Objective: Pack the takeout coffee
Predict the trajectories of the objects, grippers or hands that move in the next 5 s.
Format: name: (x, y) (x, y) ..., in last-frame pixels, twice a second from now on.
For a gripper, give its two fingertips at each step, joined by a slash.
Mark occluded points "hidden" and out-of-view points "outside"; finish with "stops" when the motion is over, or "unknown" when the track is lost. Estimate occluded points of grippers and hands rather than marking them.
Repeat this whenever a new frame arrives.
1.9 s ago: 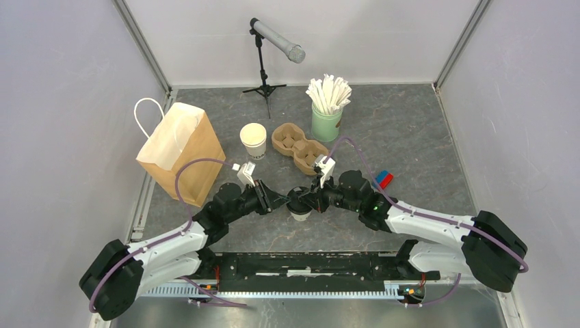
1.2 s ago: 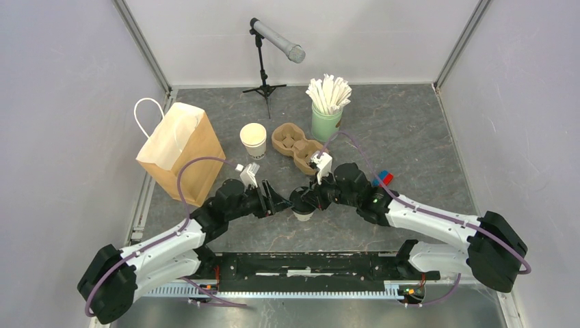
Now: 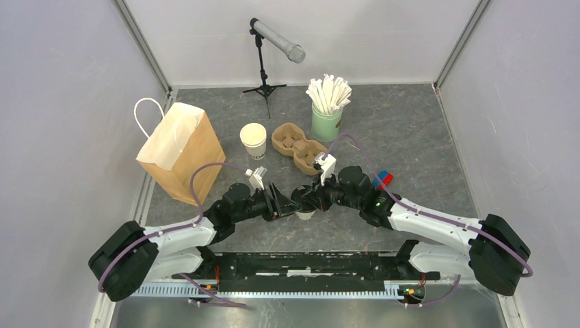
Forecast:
robot's left gripper: (294, 211)/(301, 207) (295, 209)/(302, 205) (296, 207)/(301, 204) (292, 206)/(299, 202) (288, 198)/(299, 195) (292, 195)/(300, 194) (295, 193)/(302, 193) (293, 193)/(304, 191) (277, 182)/(296, 183) (261, 194)/(278, 202) (261, 202)/(278, 209)
robot's right gripper: (303, 197)/(303, 196) (303, 197)/(303, 196) (303, 196)/(304, 196) (303, 195)/(304, 194) (312, 185)/(316, 182) (316, 185)/(320, 182) (315, 187)/(318, 185) (317, 193)/(328, 183) (314, 196)/(330, 180) (307, 202)/(322, 181) (302, 202)/(317, 180)

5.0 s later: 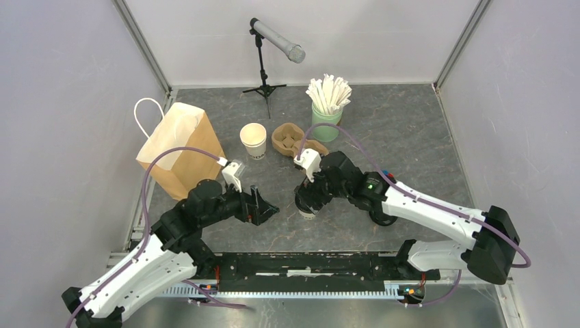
coffee cup with black lid: (308, 202) (308, 202) (308, 202) (308, 202) (308, 202) (308, 202) (308, 202) (308, 202) (311, 200) (314, 199) (342, 179)
robot's left gripper: (260, 201)/(278, 208) (250, 194)/(267, 200) (245, 193)/(264, 199) (243, 193)/(262, 198) stops
robot's right gripper: (302, 202)/(316, 180) (300, 203)/(315, 181) (301, 203)/(316, 181) (300, 202)/(315, 180) (299, 204)/(313, 182) (300, 204)/(314, 182) (302, 205)/(316, 183) (301, 207)/(315, 185) (307, 203)/(321, 183) (309, 201)/(323, 182) (337, 176)/(357, 163)

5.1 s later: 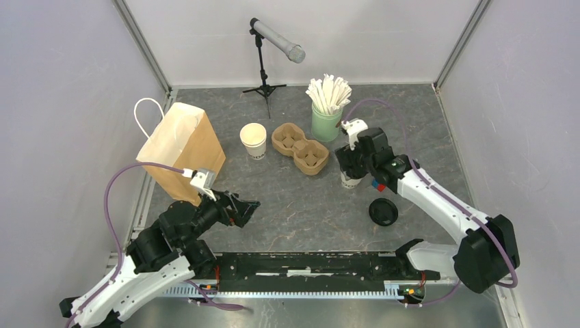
coffee cup with black lid: (351, 172) (361, 168) stops
robot's right gripper: (345, 168)/(366, 157) (354, 163)/(378, 153) (346, 153)/(369, 142) (305, 159)/(320, 143) (296, 146)/(306, 138) stops

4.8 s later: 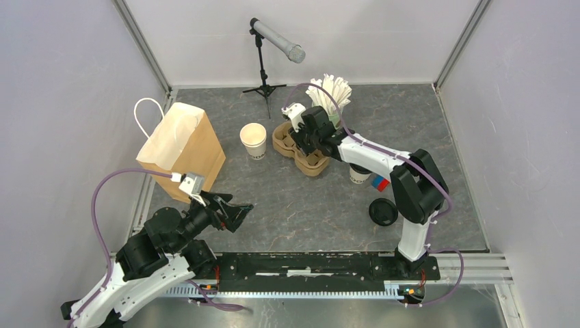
brown pulp cup carrier: (302, 147) (300, 144) (307, 154) (317, 160) (320, 169) (321, 170) (322, 165) (324, 170) (324, 169) (321, 164) (320, 162)
robot's left gripper: (233, 195)/(252, 203) (232, 194)/(251, 201) (204, 169)/(230, 169) (186, 137)/(215, 134) (178, 133)/(210, 124) (195, 135)/(210, 112) (176, 143)/(174, 120) (194, 136)/(189, 112) (180, 125)/(176, 108) (171, 127)/(171, 127) (180, 133)/(175, 111)
robot's right gripper: (299, 145)/(304, 141) (299, 143)/(304, 138) (308, 156)/(313, 151) (317, 164)/(322, 159) (318, 171)/(323, 166) (320, 172)/(325, 166) (320, 166)/(324, 160) (323, 171)/(327, 166) (323, 169)/(328, 163) (320, 164)/(325, 159) (318, 162)/(323, 157)

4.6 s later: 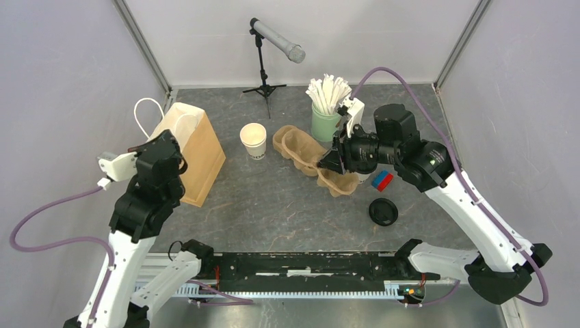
brown pulp cup carrier: (320, 162) (320, 162) (319, 161) (318, 160) (316, 155) (318, 142) (320, 128) (311, 127) (304, 126) (294, 123) (285, 126)
brown paper bag: (181, 153) (181, 153) (181, 153) (185, 161) (197, 182) (229, 184) (252, 153) (237, 202) (242, 185) (245, 181) (245, 180)
robot's left gripper: (167, 131)/(167, 131) (183, 131)/(175, 110) (178, 128)/(169, 110) (171, 115)/(171, 115) (175, 138)/(175, 138) (224, 127)/(224, 127) (232, 134)/(232, 134) (233, 154)/(233, 152) (233, 140)/(233, 140) (233, 155)/(232, 153) (219, 162)/(223, 147)
robot's right gripper: (319, 162)/(323, 157) (318, 161)/(322, 156) (318, 161)/(322, 155) (318, 162)/(323, 156) (316, 156)/(320, 151) (317, 139)/(322, 134) (320, 128)/(326, 123) (312, 127)/(317, 123) (304, 126)/(309, 121) (295, 122)/(301, 118) (283, 127)/(288, 123)

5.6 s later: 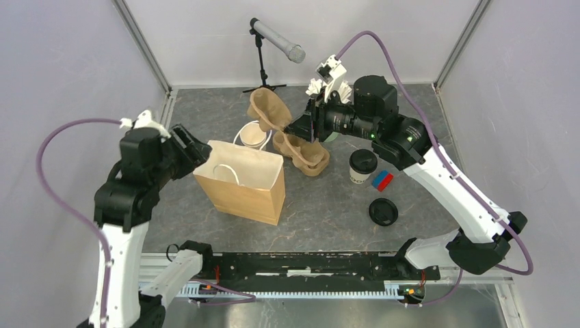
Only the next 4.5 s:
brown pulp cup carrier: (285, 126) (294, 130) (303, 135) (306, 145) (302, 154) (299, 158) (295, 162) (293, 168) (293, 174) (293, 181)
brown paper bag: (242, 181) (243, 181) (269, 189) (288, 195) (289, 196) (289, 197) (289, 197) (291, 198) (293, 198) (295, 197)
robot's left gripper: (193, 158)/(210, 147) (198, 155)/(210, 152) (234, 160)/(234, 160) (258, 162)/(260, 161) (245, 161)/(255, 155) (245, 163)/(256, 156) (251, 175)/(261, 169) (254, 173)/(258, 171) (256, 171)/(256, 171) (259, 171)/(259, 171)
robot's right gripper: (286, 127)/(291, 123) (295, 129)/(300, 124) (302, 134)/(307, 129) (305, 147)/(310, 141) (305, 152)/(309, 146) (297, 158)/(301, 151) (294, 168)/(298, 161) (295, 171)/(299, 164) (295, 178)/(299, 171) (297, 184)/(300, 176)

